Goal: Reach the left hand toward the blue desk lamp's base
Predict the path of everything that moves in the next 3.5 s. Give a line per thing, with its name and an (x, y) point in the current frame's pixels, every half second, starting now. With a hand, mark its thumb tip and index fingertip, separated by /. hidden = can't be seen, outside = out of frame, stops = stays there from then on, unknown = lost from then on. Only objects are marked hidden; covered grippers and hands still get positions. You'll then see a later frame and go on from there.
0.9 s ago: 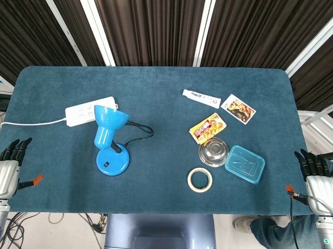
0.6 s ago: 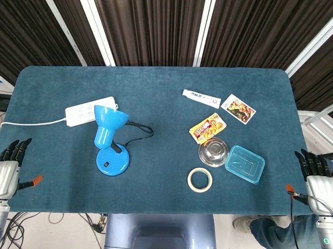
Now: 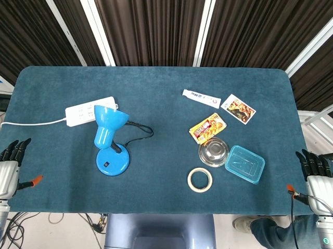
left robot hand: (42, 176)/(30, 139) (51, 171)/(46, 140) (80, 178)/(87, 159) (91, 181)/(102, 165) (93, 180)/(106, 165) (96, 179)/(108, 164) (97, 178)/(108, 164) (64, 171)/(65, 144)

